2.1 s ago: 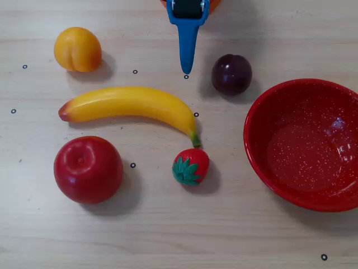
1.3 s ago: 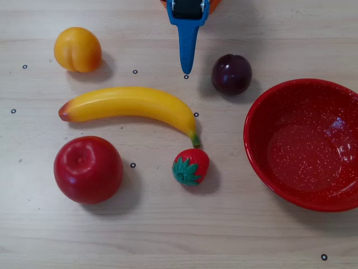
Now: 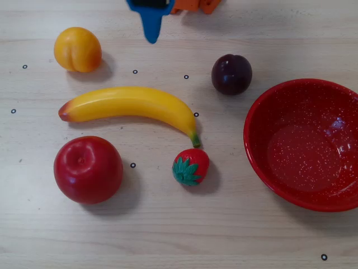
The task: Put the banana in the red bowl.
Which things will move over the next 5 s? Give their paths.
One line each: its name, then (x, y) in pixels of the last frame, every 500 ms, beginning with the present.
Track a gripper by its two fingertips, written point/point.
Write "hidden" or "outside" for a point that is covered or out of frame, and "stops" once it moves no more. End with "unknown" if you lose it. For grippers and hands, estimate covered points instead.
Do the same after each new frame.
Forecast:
blue robot gripper: (152, 43)/(154, 40) (122, 95)/(132, 51) (123, 123)/(132, 66) (129, 138)/(133, 75) (138, 146)/(137, 80) (141, 148)/(138, 82) (140, 148)/(136, 82) (133, 147)/(130, 82) (133, 141)/(129, 82) (135, 132)/(129, 82) (136, 120)/(131, 81)

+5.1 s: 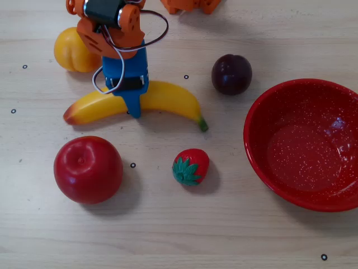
yellow banana: (136, 101) (134, 78) (180, 69) (249, 77) (325, 95) (326, 119) (321, 142) (312, 140) (313, 143) (315, 148) (314, 147)
blue robot gripper: (136, 117)/(131, 81) (134, 95)/(130, 62) (178, 90)/(177, 52) (248, 100)/(238, 64) (327, 118)/(298, 88) (315, 113)/(297, 96) (286, 101)/(282, 98) (224, 75)/(223, 72) (195, 76)/(195, 72) stops

